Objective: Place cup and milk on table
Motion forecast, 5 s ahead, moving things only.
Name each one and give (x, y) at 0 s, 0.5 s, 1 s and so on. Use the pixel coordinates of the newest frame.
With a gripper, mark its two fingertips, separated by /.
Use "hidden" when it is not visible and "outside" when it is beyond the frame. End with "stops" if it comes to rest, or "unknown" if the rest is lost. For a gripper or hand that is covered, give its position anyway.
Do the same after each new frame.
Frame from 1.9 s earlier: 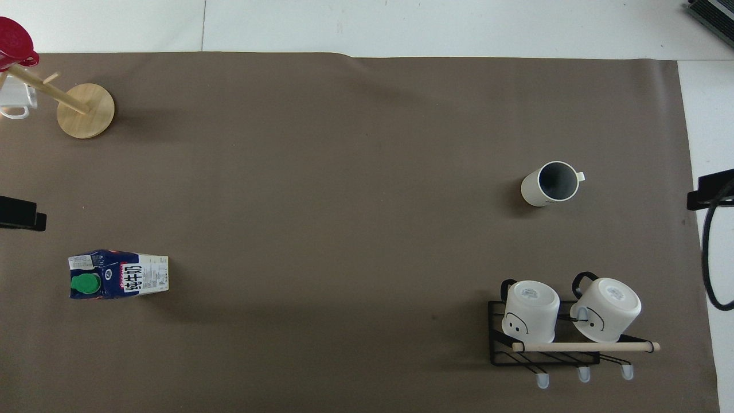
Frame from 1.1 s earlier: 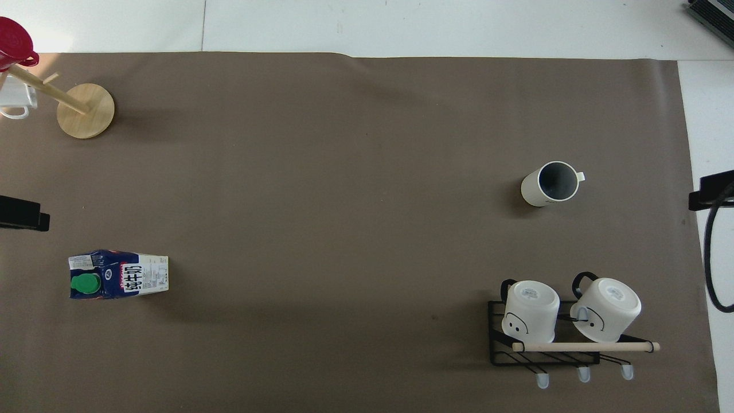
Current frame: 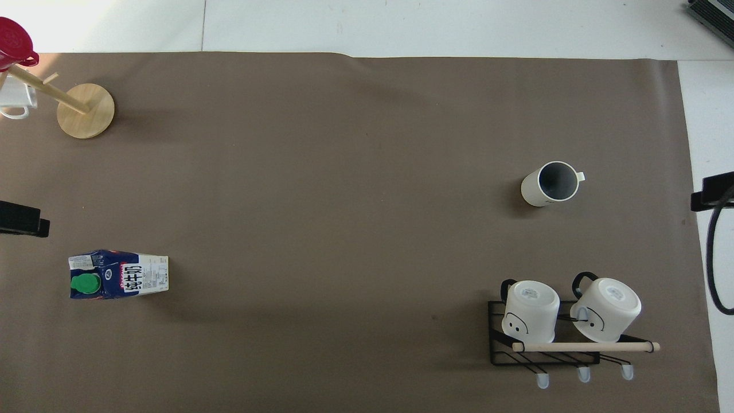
robot's left gripper: (40, 229)/outside (40, 238)/outside (38, 240)/outside (36, 243)/outside (34, 244)/outside (39, 262)/outside (56, 268)/outside (68, 277)/(4, 278) (82, 277)/(21, 279) (91, 281)/(33, 283) (101, 283)/(45, 285)
robot's right gripper: outside/(698, 202) outside/(696, 199) (727, 182)/(660, 173) (652, 172)/(596, 167) (595, 165)/(547, 164) (572, 182)/(527, 183) (559, 186)/(518, 187) (541, 191)/(523, 192) (534, 190)/(532, 190) (527, 177)/(525, 177) (463, 186)/(460, 186)

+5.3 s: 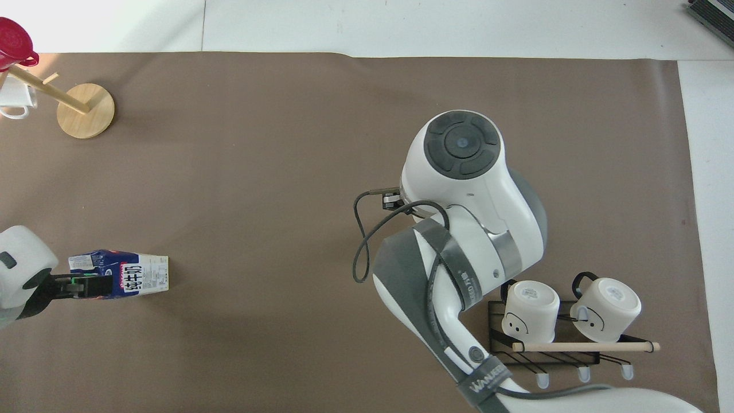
blue milk carton with green cap: (118, 274) (118, 274) (118, 274) (118, 274) (116, 275) (114, 275) (119, 268) (159, 259) (202, 256) (241, 254) (257, 254)
robot's left gripper: (106, 281)/(51, 283) (115, 277)/(63, 278) (117, 276)/(68, 277) (116, 276)/(78, 276) (113, 276)/(84, 276) (107, 277)/(85, 277) (111, 270)/(87, 272) (157, 257)/(133, 260) (194, 255)/(172, 259) (240, 252)/(219, 256) (258, 251)/(238, 255)
robot's right gripper: (419, 207)/(417, 207) (356, 226)/(354, 226) (327, 239)/(325, 239) (319, 245)/(317, 245) (326, 245)/(308, 244) (337, 231)/(291, 228) (432, 202)/(378, 196) (557, 190)/(498, 180) (649, 190)/(586, 180) (679, 198)/(612, 190) (688, 196)/(621, 193)

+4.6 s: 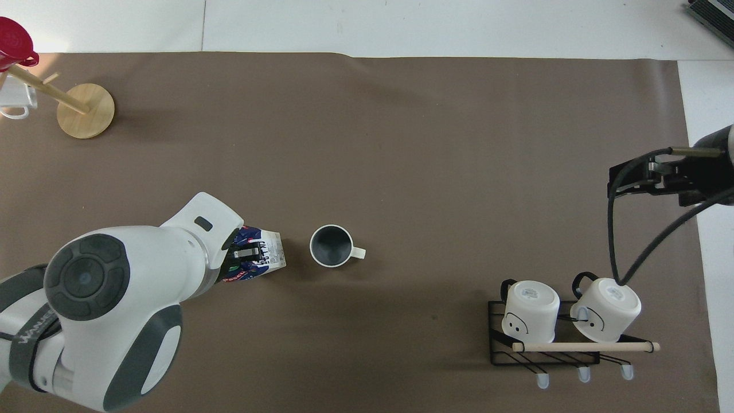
blue milk carton with green cap: (249, 254) (259, 254) (266, 250) stops
robot's left gripper: (245, 251)/(224, 255) (258, 251)/(238, 255) (263, 247)/(243, 251) (268, 246)/(240, 252) (278, 241)/(230, 250) (253, 232)/(196, 242) (127, 212)/(58, 219) (47, 210)/outside (55, 224)/outside (53, 227)/outside (59, 227)/outside

